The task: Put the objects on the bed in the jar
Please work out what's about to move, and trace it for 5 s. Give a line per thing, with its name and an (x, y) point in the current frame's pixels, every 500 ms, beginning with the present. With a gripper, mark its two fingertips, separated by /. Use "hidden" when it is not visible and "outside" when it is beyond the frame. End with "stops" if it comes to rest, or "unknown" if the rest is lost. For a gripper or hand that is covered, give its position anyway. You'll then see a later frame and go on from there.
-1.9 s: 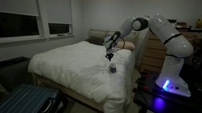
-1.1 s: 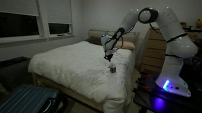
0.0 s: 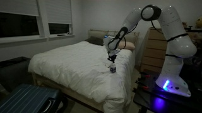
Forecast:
small candy: (114, 63) (113, 65) (113, 68) hidden hidden hidden hidden hidden hidden hidden hidden
gripper: (114, 63)/(113, 63) (113, 65)/(113, 65) (113, 65)/(112, 66) (112, 65)/(112, 66) (112, 65)/(112, 65) (112, 62)/(112, 62) (113, 59)/(112, 59) (114, 60)/(110, 61) (113, 62)/(108, 63) (112, 64)/(107, 65) (113, 65)/(108, 67)

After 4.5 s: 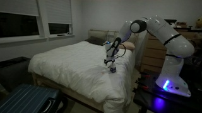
small candy: (109, 66) (109, 66) (109, 66) (109, 66) (110, 67) (110, 66) (110, 64) (109, 61) (110, 61) (112, 62) (113, 62)
gripper: (112, 64)/(107, 65) (113, 65)/(108, 67) (114, 66)/(108, 67) (113, 66)/(108, 67) (112, 67)/(110, 67) (111, 67)/(111, 67) (110, 64)/(110, 64) (109, 61)/(109, 61) (109, 60)/(109, 60) (111, 61)/(111, 61) (113, 63)/(113, 63)

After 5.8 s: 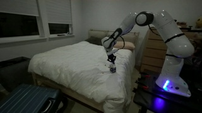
gripper: (114, 64)/(114, 64) (112, 64)/(112, 64) (112, 65)/(112, 65) (113, 64)/(111, 66) (113, 65)/(112, 65) (112, 65)/(112, 65) (112, 63)/(112, 63) (110, 58)/(110, 58) (112, 56)/(111, 56) (115, 59)/(111, 61) (114, 61)/(110, 63)

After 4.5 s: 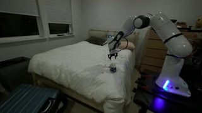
small candy: hidden hidden hidden hidden hidden (111, 66) (112, 65) (112, 63) (110, 62) (107, 61) (109, 61)
gripper: (115, 59)/(111, 60) (115, 61)/(110, 63) (113, 62)/(108, 64) (113, 63)/(108, 65) (113, 64)/(109, 66) (111, 66)/(110, 66) (112, 66)/(112, 66) (112, 63)/(112, 63) (110, 62)/(110, 62) (108, 61)/(107, 61) (109, 61)/(108, 61)

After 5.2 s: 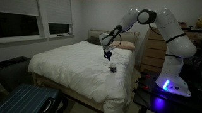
small candy: (110, 61) (112, 62) (113, 64) (113, 66) hidden hidden hidden hidden hidden hidden hidden
gripper: (109, 60)/(109, 61) (112, 62)/(112, 62) (113, 63)/(113, 64) (114, 64)/(112, 65) (113, 64)/(113, 64) (112, 62)/(112, 62) (111, 56)/(109, 57) (116, 57)/(111, 59) (119, 60)/(114, 62) (117, 61)/(112, 63) (115, 63)/(109, 64)

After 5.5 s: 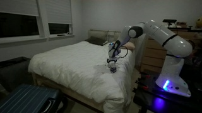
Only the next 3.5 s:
small candy: hidden hidden hidden (114, 65) (113, 64) (112, 64) (111, 62) (109, 60)
gripper: (115, 64)/(109, 64) (116, 64)/(110, 64) (116, 64)/(112, 65) (114, 65)/(114, 65) (114, 65)/(114, 65) (113, 63)/(113, 63) (111, 62)/(111, 62) (109, 60)/(109, 60)

